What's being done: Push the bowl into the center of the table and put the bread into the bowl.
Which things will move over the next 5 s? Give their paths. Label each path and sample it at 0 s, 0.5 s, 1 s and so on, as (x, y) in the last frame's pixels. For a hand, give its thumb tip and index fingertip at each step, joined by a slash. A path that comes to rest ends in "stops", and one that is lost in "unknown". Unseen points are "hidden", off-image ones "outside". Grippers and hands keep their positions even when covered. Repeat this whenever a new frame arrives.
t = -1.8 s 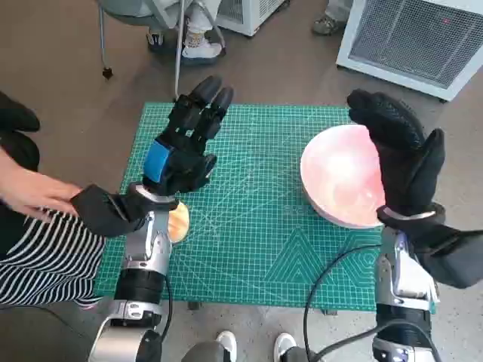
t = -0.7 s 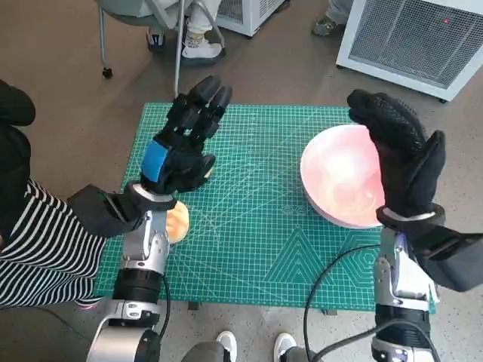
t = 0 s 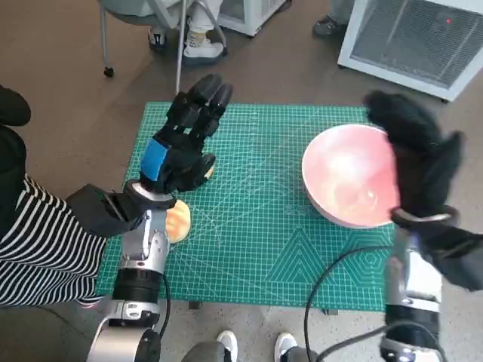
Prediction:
pink bowl: (358, 176) (358, 176) (358, 176) (358, 176) (340, 177) (321, 179) (305, 181) (297, 183) (290, 186) stops
left robot hand: (212, 156)/(229, 86) (210, 157)/(226, 88) (209, 159)/(223, 91) (207, 160)/(220, 94) (202, 161)/(215, 95) (198, 163)/(210, 96) (195, 164)/(206, 97) (196, 164)/(208, 98) (198, 164)/(209, 99) (205, 162)/(220, 97) (199, 164)/(212, 89)
right robot hand: (458, 134)/(368, 100) (465, 143)/(392, 116) (473, 151)/(416, 132) (480, 160)/(441, 149) (452, 152)/(414, 142) (424, 144)/(388, 136) (403, 137)/(367, 130) (408, 129)/(370, 123) (414, 122)/(373, 116) (454, 109)/(398, 87) (452, 124)/(379, 93)

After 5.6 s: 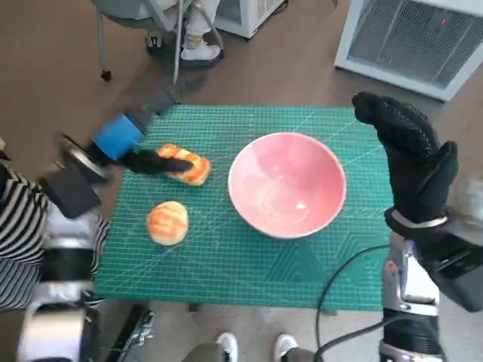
long ridged bread loaf: (186, 164) (186, 164) (186, 164) (186, 164) (186, 164) hidden (185, 166) (190, 158) (199, 145) (218, 139) (251, 144)
left robot hand: (191, 165)/(204, 79) (180, 160)/(202, 80) (179, 160)/(206, 95) (178, 170)/(205, 117) (176, 183)/(201, 138) (174, 183)/(201, 143) (173, 184)/(199, 151) (179, 177)/(202, 144) (189, 164)/(209, 126) (207, 156)/(229, 118) (236, 155)/(266, 125)
right robot hand: (451, 143)/(356, 100) (442, 147)/(346, 103) (442, 149)/(345, 103) (443, 157)/(346, 108) (445, 158)/(347, 109) (446, 161)/(348, 111) (447, 164)/(349, 114) (447, 165)/(349, 115) (447, 165)/(349, 116) (447, 166)/(349, 118) (448, 168)/(350, 120)

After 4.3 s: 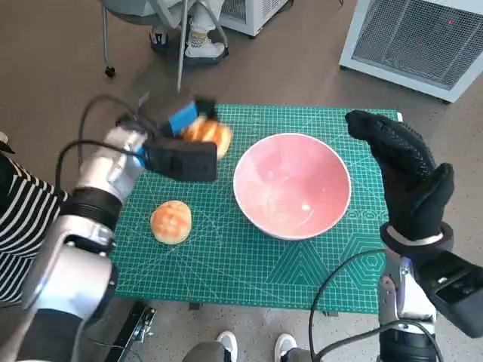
long ridged bread loaf: (205, 137) (238, 142) (271, 147) (285, 168) (298, 189) (297, 188) (287, 195) stops
left robot hand: (195, 157)/(214, 115) (225, 155)/(251, 122) (254, 154)/(289, 129) (257, 172)/(301, 143) (260, 189)/(313, 157) (236, 198)/(294, 143) (184, 206)/(238, 141) (170, 221)/(221, 158) (167, 237)/(213, 179) (163, 253)/(206, 201) (165, 245)/(204, 209)
right robot hand: (447, 165)/(349, 117) (448, 167)/(349, 119) (449, 170)/(350, 121) (452, 172)/(352, 122) (455, 175)/(354, 123) (455, 176)/(353, 124) (454, 176)/(353, 124) (452, 174)/(351, 124) (449, 170)/(349, 123) stops

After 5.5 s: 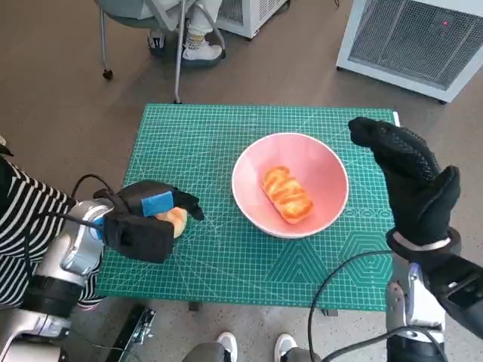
round bread bun: (168, 219) (167, 210) (180, 190) (229, 174) (268, 172) (276, 177) (273, 191) (271, 206) stops
left robot hand: (166, 238)/(202, 217) (169, 228)/(196, 210) (183, 210)/(208, 193) (228, 195)/(258, 180) (266, 193)/(299, 181) (269, 195)/(318, 174) (260, 195)/(318, 151) (254, 190)/(306, 119) (246, 166)/(279, 82) (238, 142)/(252, 44) (221, 137)/(237, 47)
right robot hand: (453, 168)/(352, 124) (451, 169)/(350, 124) (449, 169)/(349, 125) (451, 172)/(350, 126) (456, 178)/(355, 130) (468, 182)/(365, 130) (478, 180)/(376, 123) (481, 173)/(382, 111) (481, 149)/(381, 89) (481, 126)/(379, 66) (470, 101)/(363, 54)

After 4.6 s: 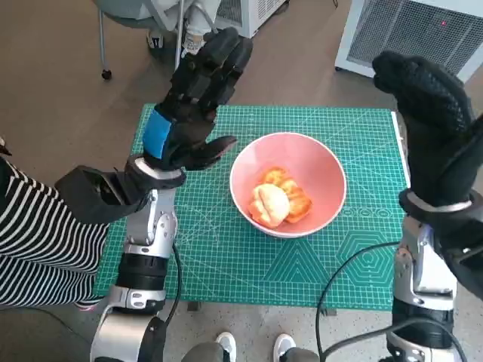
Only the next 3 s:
left robot hand: (235, 140)/(248, 41) (217, 137)/(234, 48) (208, 135)/(221, 47) (214, 140)/(227, 51) (220, 144)/(232, 54) (224, 147)/(235, 55) (226, 149)/(238, 56)
right robot hand: (481, 118)/(377, 61) (467, 97)/(360, 53) (460, 97)/(356, 56) (457, 100)/(356, 61) (455, 103)/(356, 66) (456, 105)/(356, 66) (457, 106)/(357, 66)

